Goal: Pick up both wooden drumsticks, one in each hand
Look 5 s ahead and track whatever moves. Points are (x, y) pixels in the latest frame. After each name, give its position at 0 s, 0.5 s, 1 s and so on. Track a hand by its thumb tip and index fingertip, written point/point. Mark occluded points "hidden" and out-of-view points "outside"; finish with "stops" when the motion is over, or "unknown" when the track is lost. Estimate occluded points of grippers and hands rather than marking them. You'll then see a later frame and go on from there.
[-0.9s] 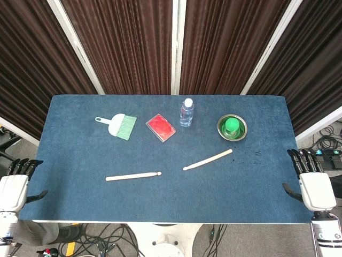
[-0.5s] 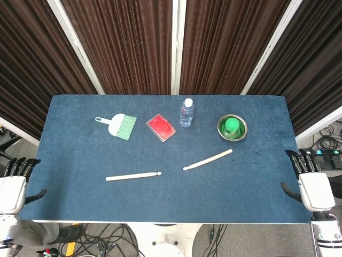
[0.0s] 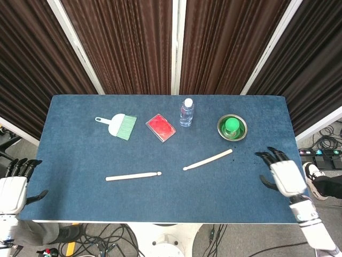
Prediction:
wooden drumstick: (208, 160) (208, 160) (208, 160) (208, 160) (208, 160) (209, 156) (231, 149) (239, 149) (241, 149) stops
left robot hand: (48, 191)/(42, 161) (46, 192)/(41, 163) (45, 193)/(39, 164) (45, 194)/(39, 164) (47, 193)/(41, 163) (65, 184)/(65, 159) (102, 180)/(105, 163) (114, 181)/(122, 170) (115, 182)/(122, 172) stops
right robot hand: (260, 176)/(255, 154) (234, 166)/(227, 151) (220, 161)/(212, 150) (218, 160)/(210, 150) (218, 160)/(210, 150) (222, 157)/(216, 148) (246, 151)/(243, 143) (254, 152)/(252, 145) (254, 153)/(253, 146) stops

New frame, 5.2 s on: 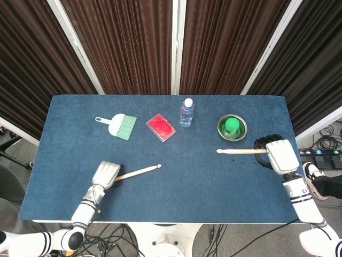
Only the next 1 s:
wooden drumstick: (243, 152) (235, 160) (190, 168)
wooden drumstick: (135, 173) (141, 163) (165, 157)
left robot hand: (117, 182)/(122, 173) (126, 177)/(127, 169) (147, 171)/(150, 162)
right robot hand: (256, 155)/(255, 148) (245, 166)/(243, 158) (199, 175)/(197, 167)

